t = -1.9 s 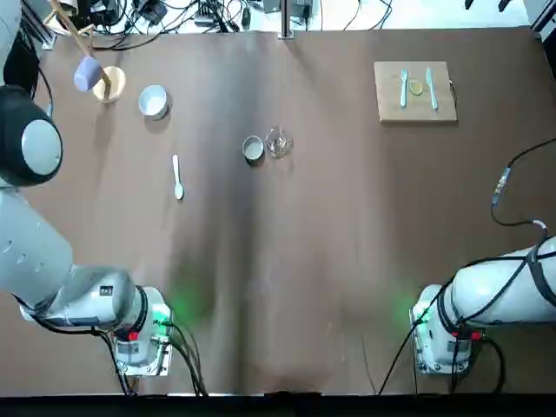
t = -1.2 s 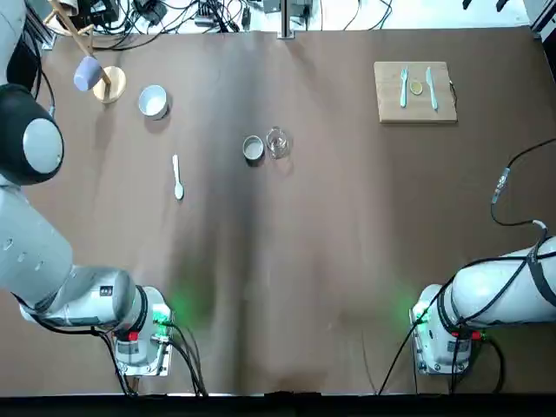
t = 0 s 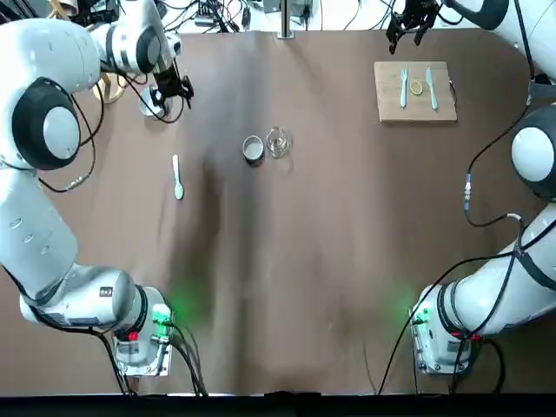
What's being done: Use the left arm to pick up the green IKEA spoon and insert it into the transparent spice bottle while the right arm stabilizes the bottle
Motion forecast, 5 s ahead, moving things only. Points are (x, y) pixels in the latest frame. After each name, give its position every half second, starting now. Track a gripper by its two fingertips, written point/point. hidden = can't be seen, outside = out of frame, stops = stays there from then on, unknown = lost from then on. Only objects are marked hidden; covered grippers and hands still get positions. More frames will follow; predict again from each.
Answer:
light green plastic spoon: (177, 178) (177, 178) (177, 178) (177, 178) (177, 178) (177, 178) (177, 177) (179, 171) (186, 144) (194, 123) (203, 111)
left gripper: (166, 114)/(190, 108) (168, 139)/(191, 131) (169, 157)/(191, 148) (168, 161)/(189, 153) (169, 164)/(186, 158) (170, 165)/(182, 161) (172, 165)/(179, 162) (173, 161)/(179, 160) (181, 133)/(186, 131) (190, 110)/(195, 109) (201, 98)/(206, 96)
right gripper: (392, 53)/(417, 44) (386, 69)/(397, 60) (375, 89)/(376, 79) (357, 106)/(350, 90) (329, 124)/(322, 105) (312, 138)/(308, 116) (304, 147)/(301, 123) (300, 151)/(298, 126) (293, 154)/(291, 129) (286, 155)/(285, 131) (278, 157)/(277, 133)

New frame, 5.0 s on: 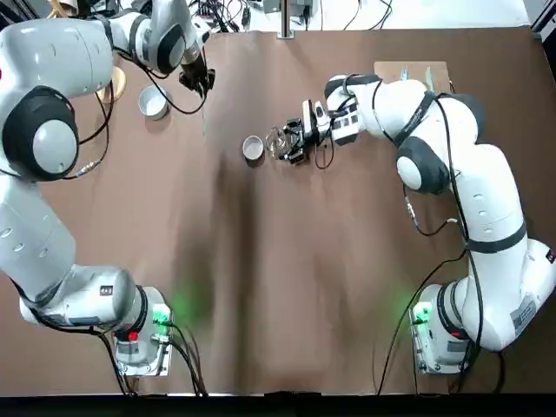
light green plastic spoon: (203, 111) (213, 105) (215, 105) (219, 101) (228, 93) (237, 90) (245, 88) (260, 88) (270, 92) (273, 100) (274, 115)
left gripper: (201, 98)/(206, 96) (211, 90)/(216, 89) (214, 90)/(219, 89) (219, 87)/(225, 85) (227, 81)/(231, 78) (237, 77)/(242, 73) (248, 73)/(253, 69) (262, 73)/(266, 68) (271, 81)/(273, 75) (273, 91)/(274, 85) (274, 107)/(275, 101)

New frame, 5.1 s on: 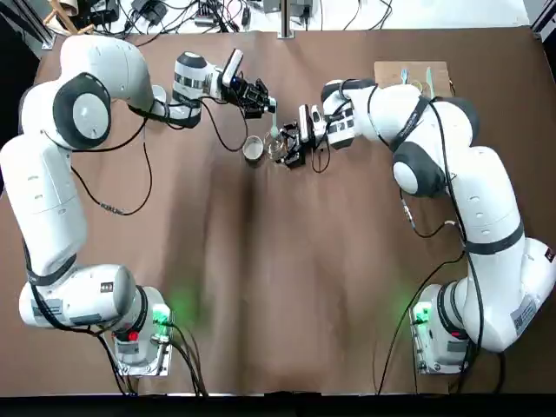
light green plastic spoon: (275, 120) (272, 130) stops
left gripper: (274, 111)/(275, 105) (271, 123)/(273, 117) (270, 129)/(272, 123) (269, 133)/(272, 122) (265, 133)/(273, 109) (260, 112)/(268, 87) (249, 88)/(257, 67) (228, 66)/(233, 52) (217, 65)/(221, 59) (192, 54)/(207, 54) (164, 34)/(183, 37)
right gripper: (275, 160)/(274, 137) (275, 160)/(274, 137) (275, 160)/(274, 137) (275, 160)/(274, 137) (275, 160)/(274, 137) (277, 161)/(275, 136) (281, 160)/(280, 135) (295, 155)/(293, 131) (313, 139)/(309, 118) (331, 106)/(327, 95) (363, 74)/(361, 67)

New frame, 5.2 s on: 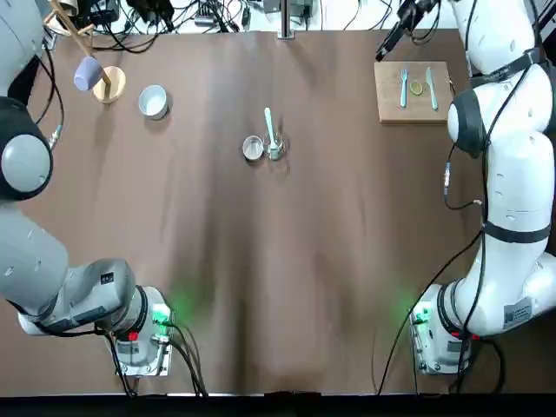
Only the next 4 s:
left gripper: (151, 24)/(171, 29) (136, 11)/(158, 17) outside outside outside outside outside outside outside
right gripper: (378, 61)/(377, 56) (391, 44)/(397, 39) (400, 29)/(420, 25) (422, 32)/(444, 28) (434, 28)/(458, 27) (446, 24)/(472, 26) (455, 20)/(482, 23) (459, 17)/(489, 18) (463, 17)/(493, 17)

